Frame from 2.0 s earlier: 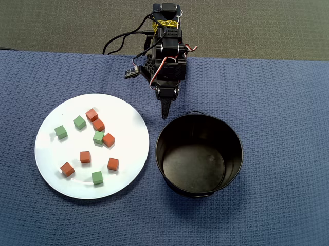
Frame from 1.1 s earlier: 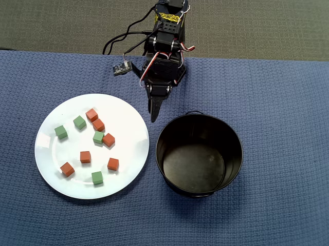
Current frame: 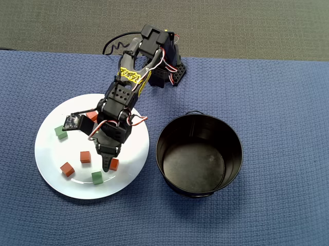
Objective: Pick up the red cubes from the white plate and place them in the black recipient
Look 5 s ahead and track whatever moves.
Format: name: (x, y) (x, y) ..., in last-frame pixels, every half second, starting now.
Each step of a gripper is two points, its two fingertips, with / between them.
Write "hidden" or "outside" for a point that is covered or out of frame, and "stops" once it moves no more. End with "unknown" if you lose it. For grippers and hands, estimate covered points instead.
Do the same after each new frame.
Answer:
red cube: (113, 164) (113, 164) (113, 159) (130, 145) (213, 155) (220, 163) stops
gripper: (110, 157)/(108, 166) (111, 161)/(109, 168) (111, 157)/(111, 159) (126, 143)/(126, 145) (202, 141)/(208, 149) (127, 139)/(128, 153) (104, 136)/(98, 145) (113, 131)/(106, 139) (116, 134)/(108, 143) (112, 139)/(110, 141) (106, 134)/(105, 135)

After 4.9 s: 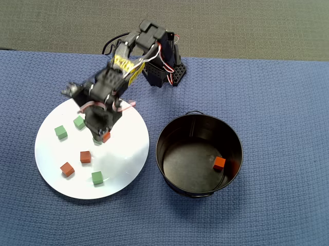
red cube: (104, 136) (141, 140) (207, 160) (206, 162) stops
red cube: hidden (99, 125) (99, 125) (99, 125) (99, 125) (99, 125) (99, 125) (99, 125) (96, 125) (93, 125) (131, 124)
red cube: hidden (92, 115) (92, 115) (92, 115) hidden hidden (93, 116) (89, 118) (86, 118) (84, 118) (84, 117)
gripper: (107, 135)/(106, 136) (146, 136)/(145, 137) (181, 137)/(182, 150) (120, 127)/(123, 140) (118, 118)/(131, 127) (109, 116)/(120, 124) (103, 117)/(113, 125) (96, 120)/(106, 128) (92, 121)/(98, 127) (91, 124)/(92, 125) (120, 122)/(122, 123)

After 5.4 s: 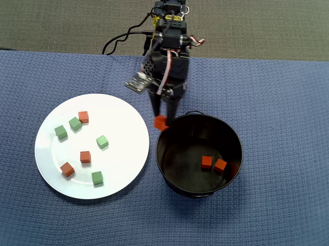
red cube: (161, 122) (199, 142) (206, 148) (206, 148) (206, 148) (206, 148) (206, 148) (206, 148) (206, 148) (206, 148) (208, 144)
red cube: (83, 117) (83, 117) (83, 117) (83, 117) (83, 117) (83, 117) (83, 117) (81, 116) (85, 119) (129, 140) (187, 149)
gripper: (159, 122)/(161, 122) (191, 124)/(205, 129) (117, 120)/(122, 135) (107, 111)/(107, 123) (100, 110)/(101, 121) (91, 113)/(92, 124) (81, 113)/(82, 122) (80, 113)/(81, 118) (74, 114)/(74, 115) (113, 137)/(113, 138) (180, 132)/(196, 142)

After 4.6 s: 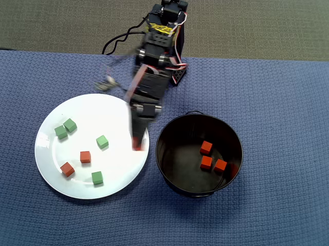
red cube: (206, 148) (208, 143) (208, 146) (208, 146) (208, 146) (208, 146) (208, 146) (208, 146) (208, 146) (208, 146) (215, 150)
red cube: (137, 144) (200, 150) (194, 155) (194, 155) (194, 155) (194, 155) (194, 155) (194, 155) (194, 155) (194, 155) (202, 149)
red cube: (85, 157) (85, 157) (85, 157) (85, 157) (85, 157) (85, 157) hidden hidden (94, 135) (173, 132) (206, 177)
gripper: (131, 143)/(132, 144) (170, 133)/(187, 146) (105, 140)/(104, 154) (99, 150)/(97, 161) (90, 151)/(88, 160) (90, 153)/(91, 162) (87, 155)/(87, 162) (85, 154)/(85, 156) (95, 135)/(95, 137) (170, 132)/(172, 134) (145, 131)/(151, 146)

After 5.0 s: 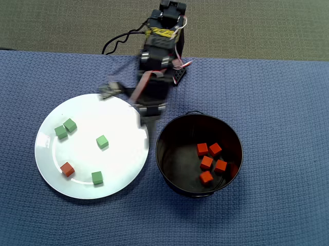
red cube: (67, 169) (67, 169) (67, 169) (67, 169) (67, 169) (67, 169) (68, 165) (81, 150) (138, 152) (195, 155) (185, 173)
gripper: (145, 131)/(151, 146) (84, 139)/(86, 152) (77, 150)/(84, 160) (70, 157)/(75, 166) (65, 163)/(70, 171) (64, 168)/(68, 173) (65, 168)/(66, 170) (74, 143)/(75, 144) (146, 131)/(147, 132) (192, 139)/(196, 144) (169, 132)/(171, 139)

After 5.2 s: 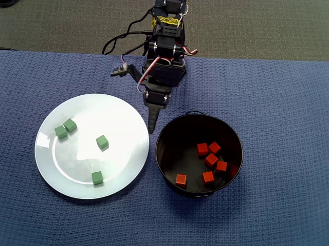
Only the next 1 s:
gripper: (154, 126)/(153, 130) (152, 112)/(151, 114) (159, 113)/(159, 114)

